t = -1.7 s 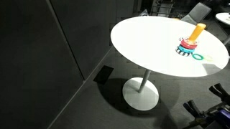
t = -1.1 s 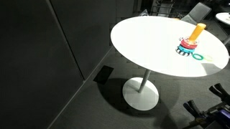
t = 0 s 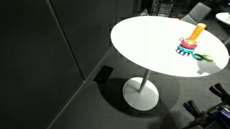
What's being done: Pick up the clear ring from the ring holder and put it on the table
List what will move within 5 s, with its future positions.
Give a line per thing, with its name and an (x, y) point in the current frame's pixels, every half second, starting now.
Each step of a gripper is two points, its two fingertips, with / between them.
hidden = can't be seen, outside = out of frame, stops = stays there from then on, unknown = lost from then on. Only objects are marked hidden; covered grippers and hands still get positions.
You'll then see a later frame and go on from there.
gripper: outside outside/(218, 36) (219, 35)/(206, 37) (217, 35)/(203, 38) (216, 38)/(202, 40) (209, 39)/(196, 41) (206, 40)/(192, 41) (203, 41)/(189, 42) (199, 42)/(186, 43) stops

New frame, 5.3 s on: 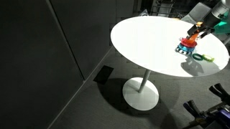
clear ring: (193, 36) (197, 28) (198, 25) (199, 22) (199, 26) (196, 34) (190, 42) (185, 49) (183, 53) (181, 58) (180, 61)
gripper: (200, 38)/(187, 39) (204, 30)/(191, 30) (209, 22)/(195, 22) (209, 22)/(195, 21) (205, 29)/(193, 28) (203, 38)/(191, 38) (196, 46)/(185, 47) (192, 51)/(182, 52) (192, 51)/(181, 53) (195, 50)/(184, 52) (202, 46)/(190, 49)

